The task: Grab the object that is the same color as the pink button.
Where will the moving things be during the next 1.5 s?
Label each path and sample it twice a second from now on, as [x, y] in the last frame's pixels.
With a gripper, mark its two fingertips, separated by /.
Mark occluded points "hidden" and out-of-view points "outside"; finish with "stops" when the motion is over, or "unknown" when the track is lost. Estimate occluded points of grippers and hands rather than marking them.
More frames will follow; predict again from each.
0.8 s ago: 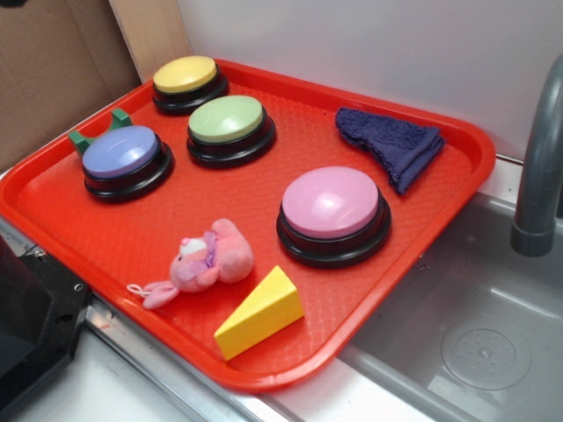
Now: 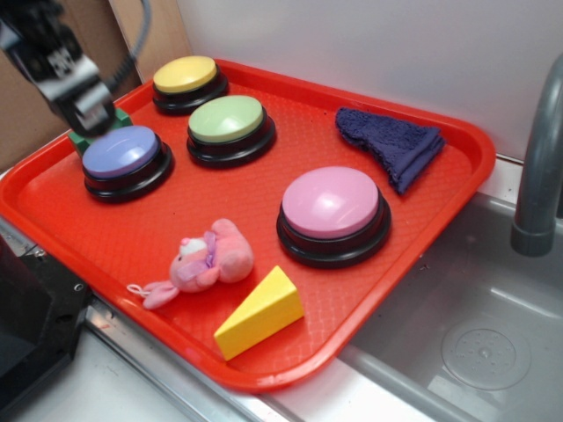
pink plush bunny: [202, 262] [202, 262] [213, 261] [217, 257]
yellow wedge block: [261, 314] [261, 314] [272, 316] [285, 315]
robot's right gripper: [46, 48]/[85, 82] [141, 165]/[173, 210] [208, 224]/[237, 275] [234, 242]/[257, 280]

